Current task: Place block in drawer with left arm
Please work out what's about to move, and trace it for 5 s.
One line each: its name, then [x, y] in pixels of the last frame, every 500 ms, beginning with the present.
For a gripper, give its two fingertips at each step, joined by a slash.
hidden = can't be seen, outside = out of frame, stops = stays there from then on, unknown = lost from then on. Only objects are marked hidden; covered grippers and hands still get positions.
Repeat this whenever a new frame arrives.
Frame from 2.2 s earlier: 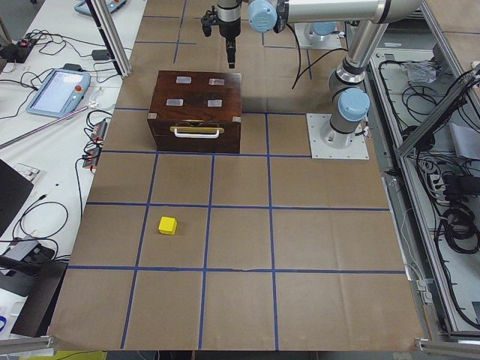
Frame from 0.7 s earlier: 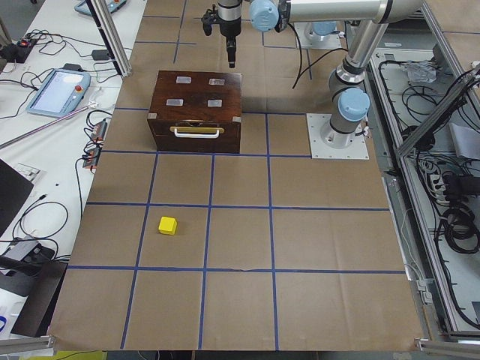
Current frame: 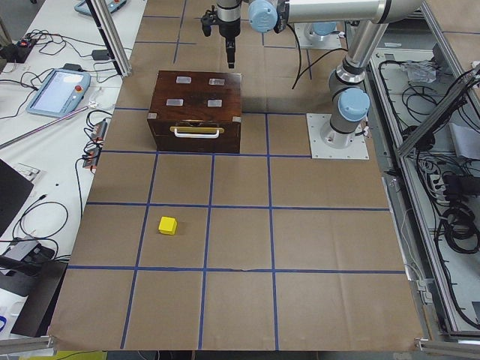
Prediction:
robot's left gripper: [232, 68]/[231, 54] [233, 68]/[233, 53] [230, 75]/[228, 60] [222, 103]/[220, 85] [210, 130]/[211, 110] [200, 147]/[202, 126] [197, 152]/[198, 131] [194, 152]/[195, 130] [194, 155]/[195, 133] stops

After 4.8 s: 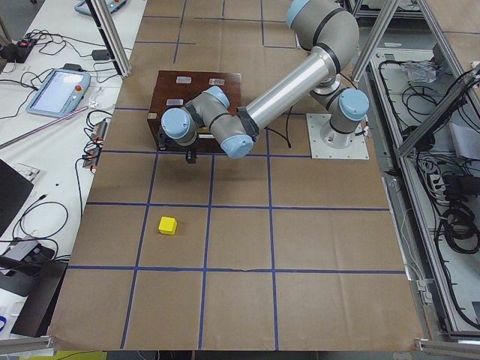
wooden drawer with white handle: [196, 115] [196, 118] [195, 125] [194, 131] [194, 138] [193, 143] [193, 148] stops
robot's left gripper: [195, 157]/[195, 135] [195, 161]/[195, 139] [194, 170]/[196, 149] [192, 178]/[193, 157] [193, 186]/[194, 164] [192, 193]/[194, 171] [192, 197]/[194, 175] [191, 201]/[194, 179] [175, 213]/[178, 190] [161, 232]/[165, 210] [163, 236]/[168, 214]

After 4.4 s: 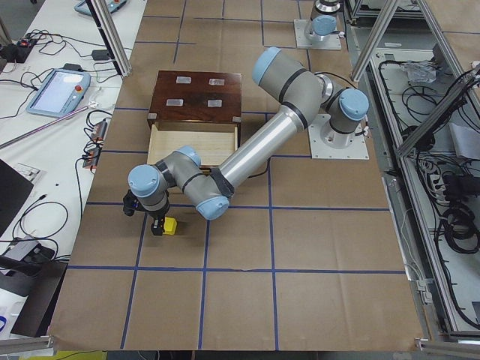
yellow block: [167, 226] [167, 225] [166, 224] [165, 223] [178, 192] [192, 159] [199, 145] [200, 149] stops
robot's left gripper: [162, 230]/[166, 207] [162, 236]/[167, 214] [164, 236]/[169, 216] [164, 231]/[168, 218] [169, 187]/[173, 174] [191, 153]/[193, 140] [201, 154]/[202, 143] [201, 156]/[202, 145] [198, 158]/[200, 145] [193, 155]/[196, 139] [191, 130]/[194, 111]

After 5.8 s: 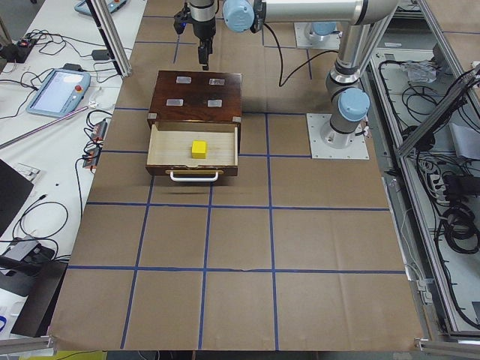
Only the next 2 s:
robot's left gripper: [207, 70]/[210, 55] [219, 65]/[222, 50] stops

